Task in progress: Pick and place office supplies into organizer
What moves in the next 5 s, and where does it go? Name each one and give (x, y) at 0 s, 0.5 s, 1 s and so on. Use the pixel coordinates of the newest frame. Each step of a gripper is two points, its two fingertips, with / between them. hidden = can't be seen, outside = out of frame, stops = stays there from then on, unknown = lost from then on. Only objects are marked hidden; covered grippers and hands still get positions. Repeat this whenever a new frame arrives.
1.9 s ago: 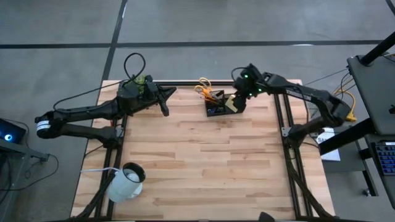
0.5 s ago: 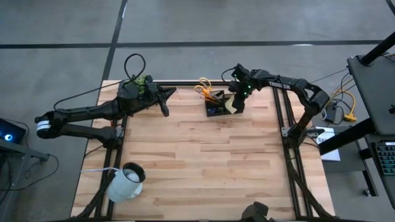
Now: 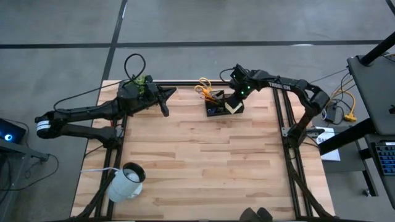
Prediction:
robot's right gripper: (233, 101)/(233, 101) (236, 103)/(236, 103) (233, 106)/(233, 106) (232, 108)/(232, 108) (234, 113)/(234, 113) (234, 115)/(234, 115) (232, 115)/(232, 115) (230, 113)/(230, 113) (227, 109)/(227, 109) (220, 94)/(220, 94) (216, 102)/(216, 102)

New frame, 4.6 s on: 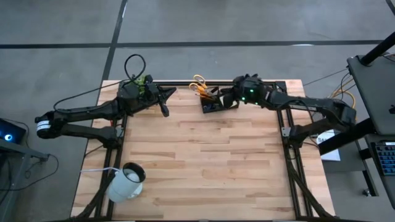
robot's left gripper: (175, 88)/(175, 88) (178, 95)/(178, 95) (165, 98)/(165, 98) (159, 105)/(159, 105) (156, 114)/(156, 114) (156, 117)/(156, 117) (161, 125)/(161, 125) (160, 129)/(160, 129) stops
robot's right gripper: (220, 91)/(220, 91) (216, 107)/(216, 107) (235, 122)/(235, 122) (250, 123)/(250, 123) (250, 126)/(250, 126) (250, 128)/(250, 128) (250, 130)/(250, 130) (250, 128)/(250, 128) stops

